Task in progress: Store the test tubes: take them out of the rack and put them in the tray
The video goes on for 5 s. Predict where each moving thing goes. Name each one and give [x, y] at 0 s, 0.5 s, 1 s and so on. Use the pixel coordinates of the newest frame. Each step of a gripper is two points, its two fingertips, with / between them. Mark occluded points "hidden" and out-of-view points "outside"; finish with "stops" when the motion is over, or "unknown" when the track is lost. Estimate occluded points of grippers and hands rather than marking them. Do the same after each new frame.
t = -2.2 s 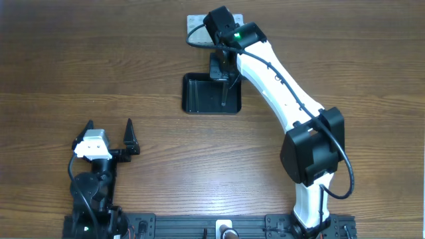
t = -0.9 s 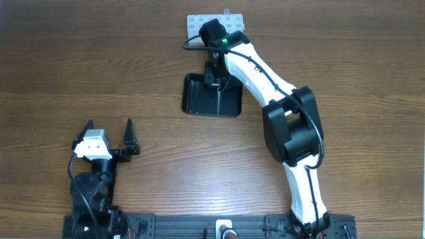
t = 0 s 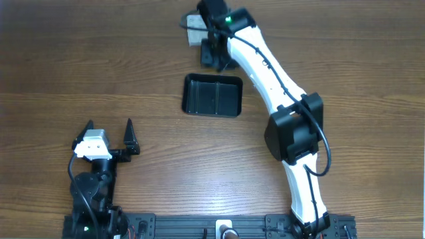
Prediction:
clear glass test tube: [216, 98] [226, 98] [230, 99] [234, 99] stops
clear glass test tube: hidden hidden hidden hidden hidden hidden hidden [226, 30] [226, 50] [223, 80] [216, 96]
robot's right gripper: [211, 61]/[221, 62] [225, 10]/[248, 12] [220, 9]/[245, 7] [218, 4]/[242, 1] [218, 10]/[241, 7] [228, 10]/[231, 10] [228, 10]/[230, 9] outside [225, 33]/[227, 33] [224, 64]/[226, 64] [216, 86]/[218, 86]

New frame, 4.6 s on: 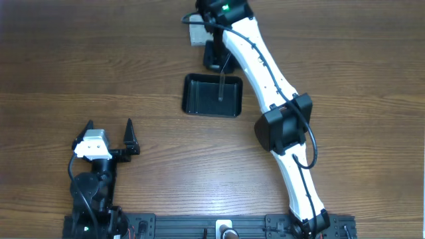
clear glass test tube: [222, 86] [215, 98] [216, 98] [218, 99] [218, 99] [219, 99] [221, 100] [223, 100] stops
robot's right gripper: [222, 71]/[224, 72] [216, 85]/[218, 86] [217, 85]/[219, 85] [220, 88]/[221, 89] [220, 87]/[228, 89] [212, 79]/[235, 82] [232, 46]/[270, 39] [286, 92]/[331, 85] [295, 92]/[339, 90] [299, 71]/[345, 69] [288, 101]/[327, 99]

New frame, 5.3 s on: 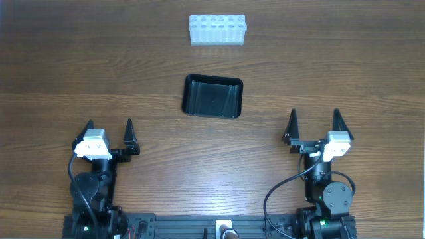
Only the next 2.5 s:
robot's right gripper: [296, 109]/[336, 109] [292, 121]/[328, 122] [296, 120]/[333, 123] stops

